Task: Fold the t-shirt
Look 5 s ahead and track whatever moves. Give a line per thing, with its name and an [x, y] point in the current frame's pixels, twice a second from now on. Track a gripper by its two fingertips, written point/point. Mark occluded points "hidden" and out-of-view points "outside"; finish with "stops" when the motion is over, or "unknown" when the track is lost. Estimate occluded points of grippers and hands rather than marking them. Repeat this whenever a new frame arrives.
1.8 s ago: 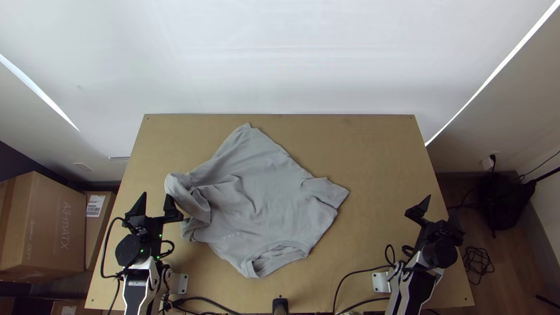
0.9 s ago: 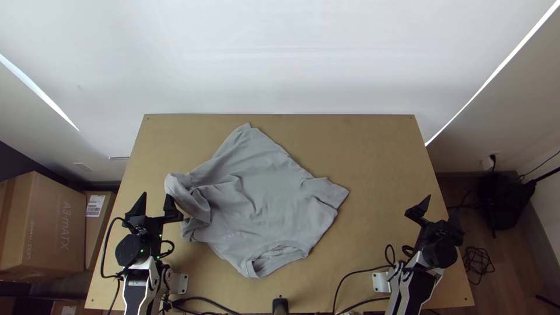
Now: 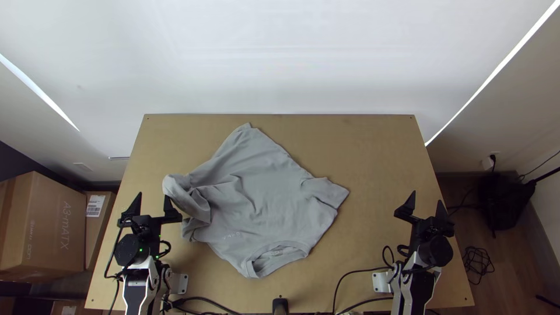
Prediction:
robot's left gripper: [145, 192]/[174, 192] [137, 194]/[167, 198] [130, 189]/[158, 198] [118, 189]/[146, 204] [141, 185]/[170, 189] [155, 169]/[181, 165] [165, 165]/[187, 159] [172, 164]/[193, 158] [203, 115]/[224, 115] [236, 126]/[254, 131] [237, 121]/[255, 128]
robot's right gripper: [413, 190]/[440, 200] [410, 191]/[440, 198] [407, 174]/[438, 178] [383, 174]/[412, 174] [351, 192]/[375, 195] [330, 214]/[351, 221] [322, 216]/[343, 222] [317, 213]/[337, 220] [319, 207]/[339, 215] [325, 196]/[344, 205] [332, 197]/[350, 205]

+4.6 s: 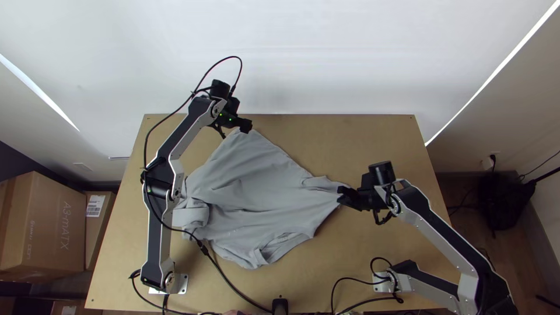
gray t-shirt: [255, 201] [256, 201] [257, 201] [259, 198] [270, 168] [290, 107] [279, 84] [291, 166] [279, 224] [282, 227] [283, 219]
robot's left gripper: [236, 125]/[255, 131] [238, 122]/[256, 129] [236, 129]/[254, 136] [233, 128]/[251, 135] [186, 79]/[212, 78] [132, 45]/[166, 39] [47, 34]/[92, 28] outside/[7, 118] [135, 156]/[166, 158] [171, 160]/[195, 160] [184, 154]/[204, 152]
robot's right gripper: [327, 195]/[345, 204] [332, 197]/[350, 206] [333, 198]/[351, 207] [344, 183]/[361, 192] [366, 150]/[385, 157] [416, 57]/[439, 66] [482, 20]/[514, 27] outside [403, 140]/[426, 143] [368, 152]/[387, 156] [356, 140]/[373, 145]

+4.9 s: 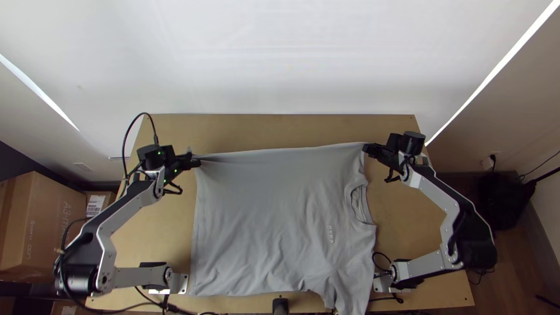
gray t-shirt: [283, 220] [281, 206] [278, 191] [277, 186] stops
robot's left gripper: [183, 156]/[203, 155] [190, 138]/[209, 136] [192, 126]/[211, 124] [177, 112]/[197, 108] [151, 110]/[174, 103] [139, 123]/[164, 117] [141, 132]/[165, 126] [143, 135]/[167, 129] [158, 167]/[184, 169] [178, 225]/[197, 238] [184, 233]/[201, 247]
robot's right gripper: [357, 141]/[375, 146] [351, 129]/[368, 134] [349, 115]/[367, 120] [372, 105]/[390, 112] [388, 135]/[407, 147] [366, 197]/[386, 211] [355, 223]/[375, 232] [349, 219]/[369, 227] [345, 217]/[365, 222] stops

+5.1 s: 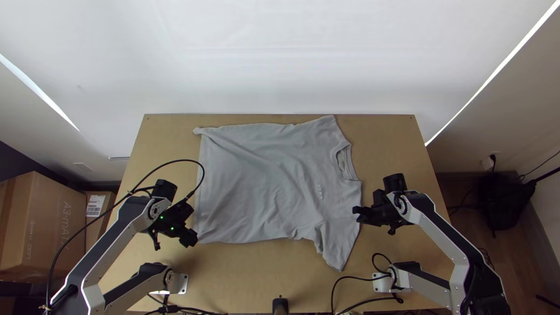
gray t-shirt: [277, 186] [278, 186] [279, 186] [284, 183] [284, 154] [286, 119] [290, 111] [287, 149] [284, 184] [284, 208] [283, 232]
robot's left gripper: [185, 233]/[201, 246] [190, 234]/[206, 248] [192, 239]/[207, 254] [185, 218]/[202, 229] [174, 165]/[198, 167] [145, 110]/[174, 110] [102, 47]/[141, 47] outside/[3, 20] outside/[4, 95] [148, 172]/[175, 170] [170, 171]/[194, 170]
robot's right gripper: [346, 217]/[367, 222] [348, 216]/[368, 222] [349, 215]/[369, 221] [364, 207]/[384, 216] [378, 167]/[401, 173] [406, 90]/[432, 95] [462, 3]/[494, 12] outside outside [382, 170]/[406, 173] [365, 163]/[386, 166]

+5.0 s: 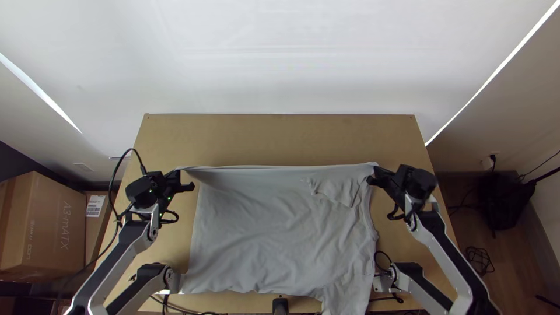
gray t-shirt: [283, 232] [285, 223] [285, 205] [285, 195] [285, 192] [285, 193] [286, 198] stops
robot's left gripper: [170, 171]/[194, 170] [181, 157]/[202, 155] [188, 142]/[208, 140] [190, 131]/[210, 129] [187, 135]/[207, 133] [184, 151]/[204, 148] [184, 166]/[204, 163] [182, 173]/[203, 171] [160, 169]/[183, 165] [156, 164]/[180, 160] [156, 163]/[181, 159]
robot's right gripper: [365, 163]/[386, 166] [354, 146]/[373, 150] [348, 132]/[366, 136] [345, 122]/[363, 126] [348, 123]/[367, 128] [352, 131]/[372, 136] [353, 150]/[373, 155] [359, 157]/[380, 163] [373, 169]/[396, 176] [362, 203]/[385, 212] [359, 226]/[382, 235]

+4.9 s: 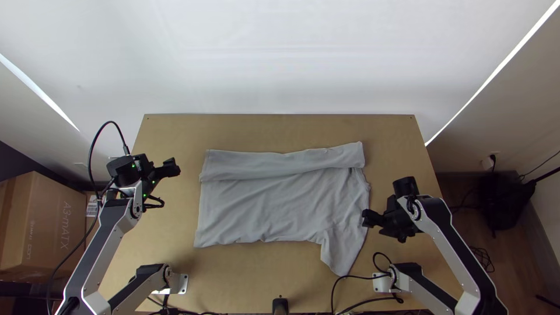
gray t-shirt: [286, 200] [286, 200] [286, 200] [286, 200] [286, 200] [286, 200] [286, 200] [288, 199] [291, 198] [291, 189] [290, 180]
robot's left gripper: [156, 163]/[180, 159] [157, 163]/[181, 159] [160, 169]/[185, 167] [179, 210]/[198, 222] [189, 235]/[203, 252] [189, 241]/[203, 258] [193, 238]/[206, 256] [183, 229]/[198, 245] [182, 225]/[198, 240] [188, 194]/[206, 208] [192, 173]/[211, 183]
robot's right gripper: [359, 223]/[382, 232] [357, 231]/[379, 239] [351, 230]/[374, 236] [349, 231]/[372, 235] [350, 230]/[372, 235] [350, 230]/[372, 235] [351, 229]/[373, 234] [357, 223]/[379, 230] [365, 214]/[388, 221] [364, 195]/[387, 200] [359, 174]/[382, 179]

